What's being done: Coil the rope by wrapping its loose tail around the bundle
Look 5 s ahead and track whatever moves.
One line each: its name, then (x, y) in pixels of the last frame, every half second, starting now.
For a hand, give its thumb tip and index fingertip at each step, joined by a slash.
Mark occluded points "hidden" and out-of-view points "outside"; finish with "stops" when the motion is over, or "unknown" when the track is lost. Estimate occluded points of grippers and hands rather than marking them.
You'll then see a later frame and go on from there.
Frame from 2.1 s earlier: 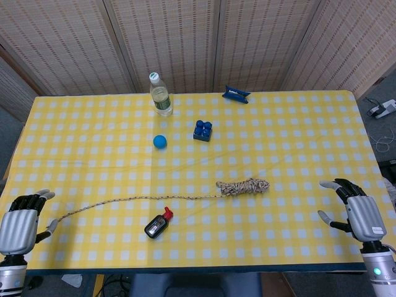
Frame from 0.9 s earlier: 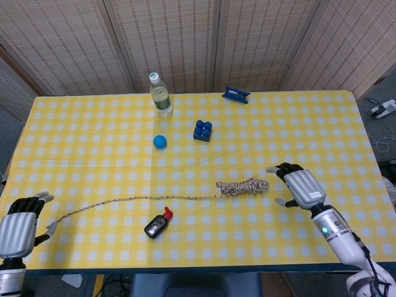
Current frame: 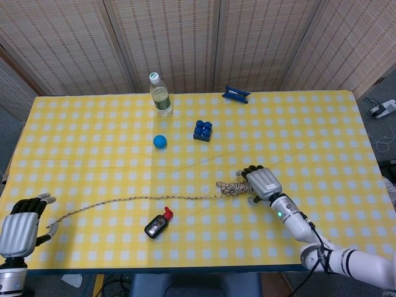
speckled beige rope: (210, 191) (210, 191) (210, 191) (209, 184) (208, 179) (208, 177) (209, 178) (209, 179) (209, 179) (210, 178) (210, 175)
left robot hand: (57, 223)/(55, 199) (57, 223)/(56, 200) (57, 217)/(55, 194) (77, 196)/(80, 175) (91, 196)/(94, 179) (100, 202)/(103, 189) (107, 203)/(112, 195) (112, 202)/(113, 197) (114, 201)/(115, 198) (115, 200)/(116, 197) (111, 193)/(112, 190)
right robot hand: (249, 199)/(237, 174) (246, 196)/(238, 178) (244, 192)/(239, 179) (242, 184)/(239, 171) (240, 178)/(238, 166) (240, 177)/(238, 164) (241, 178)/(239, 165) (241, 179)/(239, 166) (241, 179)/(240, 166) (242, 179)/(241, 166) (240, 176)/(239, 163)

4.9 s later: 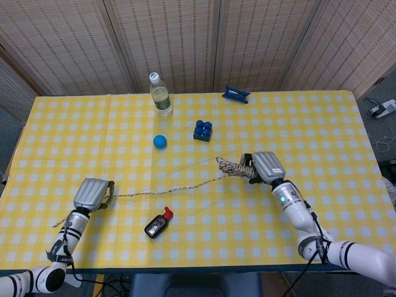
speckled beige rope: (212, 176) (201, 171) (181, 168) (172, 169) (174, 167) (173, 164) (166, 168) (157, 178) (164, 177) (168, 163) (176, 143)
left robot hand: (111, 197)/(112, 194) (115, 177)/(116, 174) (137, 163)/(138, 159) (156, 154)/(157, 150) (165, 149)/(167, 144) (178, 146)/(180, 141) (184, 137)/(185, 132) (177, 119)/(178, 114) (158, 121)/(158, 117) (143, 130)/(144, 127) (130, 137)/(130, 134)
right robot hand: (243, 176)/(242, 164) (224, 174)/(223, 160) (195, 172)/(193, 158) (183, 174)/(180, 159) (181, 172)/(179, 157) (175, 169)/(174, 155) (166, 174)/(165, 160) (159, 188)/(156, 173) (169, 188)/(168, 170) (172, 173)/(172, 152) (178, 158)/(183, 132)

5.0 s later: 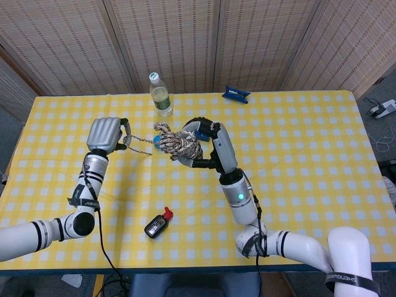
speckled beige rope: (176, 143) (187, 126) (191, 116) (180, 125) (169, 143) (162, 155) (153, 165) (149, 172) (154, 170) (162, 160) (171, 147)
left robot hand: (130, 137)/(130, 134) (120, 141)/(121, 137) (119, 135)/(121, 132) (131, 139)/(133, 134) (146, 139)/(147, 134) (156, 135)/(158, 129) (157, 121)/(159, 115) (148, 110)/(147, 104) (137, 114)/(135, 108) (130, 126)/(128, 121) (129, 137)/(128, 133)
right robot hand: (178, 158)/(183, 132) (189, 135)/(197, 114) (196, 123)/(205, 103) (184, 133)/(188, 116) (171, 150)/(173, 134) (164, 163)/(163, 146) (157, 176)/(154, 160) (154, 186)/(150, 168) (160, 185)/(156, 164) (168, 175)/(165, 149) (172, 161)/(174, 135)

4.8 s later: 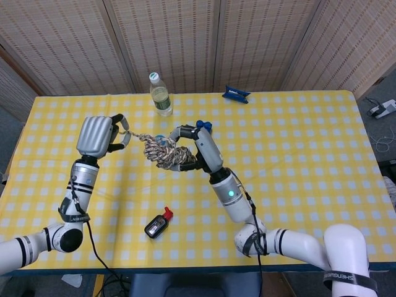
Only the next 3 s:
speckled beige rope: (168, 153) (175, 139) (182, 131) (185, 127) (186, 131) (200, 142) (215, 153)
left robot hand: (129, 134)/(128, 129) (129, 142)/(128, 139) (127, 152)/(126, 148) (126, 156)/(125, 153) (125, 157)/(127, 147) (110, 161)/(112, 126) (74, 164)/(71, 130)
right robot hand: (170, 167)/(170, 139) (176, 153)/(179, 128) (182, 143)/(187, 120) (185, 139)/(191, 117) (185, 142)/(191, 119) (199, 151)/(200, 130) (217, 160)/(218, 141)

